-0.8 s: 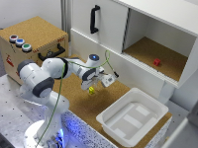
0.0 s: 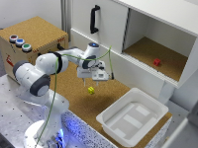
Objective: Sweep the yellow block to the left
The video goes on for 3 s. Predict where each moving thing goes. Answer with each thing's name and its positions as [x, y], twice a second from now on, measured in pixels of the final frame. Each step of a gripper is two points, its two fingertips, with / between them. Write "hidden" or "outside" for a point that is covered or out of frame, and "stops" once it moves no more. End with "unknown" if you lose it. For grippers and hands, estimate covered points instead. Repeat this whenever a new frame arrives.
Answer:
gripper: [98, 81]/[86, 81] [100, 85]/[91, 80] [103, 89]/[95, 83] [101, 90]/[96, 87] [96, 89]/[95, 89] [92, 87]/[92, 87] [89, 84]/[89, 84]

